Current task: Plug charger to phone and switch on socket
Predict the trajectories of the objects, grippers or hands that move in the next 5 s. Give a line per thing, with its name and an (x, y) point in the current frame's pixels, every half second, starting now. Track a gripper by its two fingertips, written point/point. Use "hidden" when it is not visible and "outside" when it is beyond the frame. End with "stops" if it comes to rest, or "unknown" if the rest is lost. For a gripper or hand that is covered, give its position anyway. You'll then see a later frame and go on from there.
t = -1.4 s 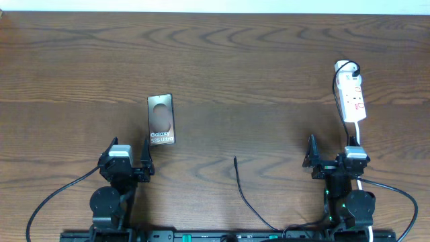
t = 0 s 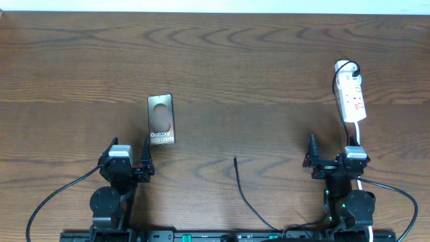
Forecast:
robot's left gripper: (120, 140)/(147, 141) (120, 140)/(147, 141) (120, 140)/(147, 141) (120, 140)/(147, 141) (120, 140)/(147, 141) (115, 130)/(142, 130) (111, 102)/(140, 101) (120, 88)/(147, 87) (124, 89)/(157, 88) (130, 98)/(162, 94) (136, 107)/(166, 103)

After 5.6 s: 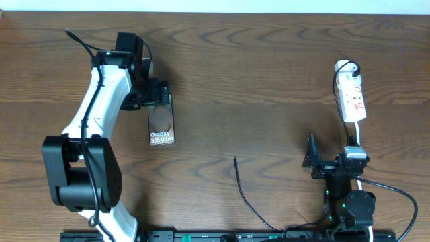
robot's left gripper: (136, 106)/(166, 101) (139, 109)/(169, 107) (141, 108)/(171, 105) (145, 117)/(174, 114) (146, 118)/(174, 115) (146, 121)/(174, 118) stops

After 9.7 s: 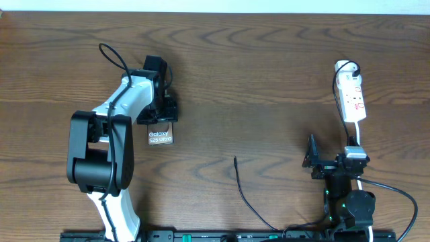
Galaxy S25 Ultra phone: (160, 119) (159, 111) (158, 104) (161, 105) (181, 106) (205, 103) (208, 103) (211, 103) (213, 104) (212, 104) (199, 106)
robot's left gripper: (151, 123)/(172, 121) (151, 122)/(172, 120) (148, 104)/(170, 102) (153, 108)/(175, 102) (181, 114)/(196, 96) (205, 115)/(213, 90) (211, 114)/(217, 87) (211, 113)/(217, 87) (211, 113)/(217, 87) (211, 113)/(217, 87) (199, 116)/(206, 91)

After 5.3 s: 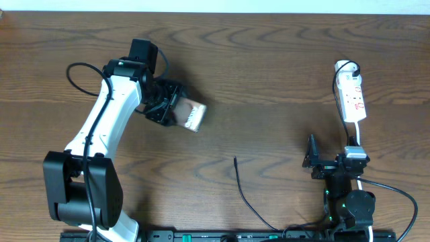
Galaxy S25 Ultra phone: (181, 111) (163, 116) (162, 116) (162, 116) (162, 116) (162, 116) (162, 116) (165, 116) (168, 116) (174, 115) (176, 115)
robot's left gripper: (175, 121)/(185, 99) (156, 126)/(167, 105) (155, 127)/(166, 106) (155, 127)/(166, 106) (155, 127)/(165, 106) (155, 127)/(165, 106) (155, 127)/(165, 106) (160, 127)/(167, 105) (168, 128)/(171, 105) (176, 126)/(178, 104) (178, 126)/(180, 103)
robot's right gripper: (312, 137)/(349, 138) (312, 137)/(349, 138) (312, 137)/(349, 138) (305, 138)/(339, 137) (309, 135)/(345, 133) (264, 90)/(283, 90) (232, 92)/(240, 101) (200, 112)/(208, 115) (186, 112)/(197, 115) (174, 115)/(189, 122) (174, 114)/(187, 123)

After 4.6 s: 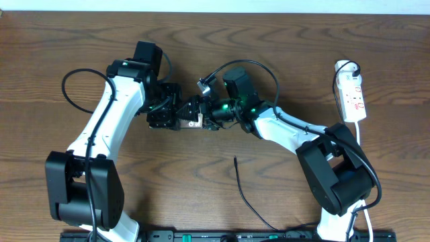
Galaxy S25 Ultra phone: (175, 115) (176, 115) (176, 115) (176, 114) (177, 114) (177, 114) (178, 113) (186, 105) (202, 89) (201, 70) (193, 66)
robot's left gripper: (177, 126)/(180, 103) (178, 126)/(180, 103) (178, 126)/(181, 103) (178, 126)/(181, 103) (179, 126)/(181, 103) (179, 126)/(181, 103) (180, 127)/(186, 99) (176, 115)/(187, 86) (183, 104)/(195, 77) (185, 87)/(193, 58) (176, 80)/(184, 51)
robot's right gripper: (174, 115)/(188, 123) (175, 114)/(187, 123) (177, 114)/(184, 120) (179, 115)/(183, 118) (180, 116)/(182, 117) (181, 117)/(181, 117) (181, 117)/(182, 117) (193, 106)/(193, 106) (210, 91)/(210, 91) (208, 66)/(208, 66) (198, 69)/(198, 69)

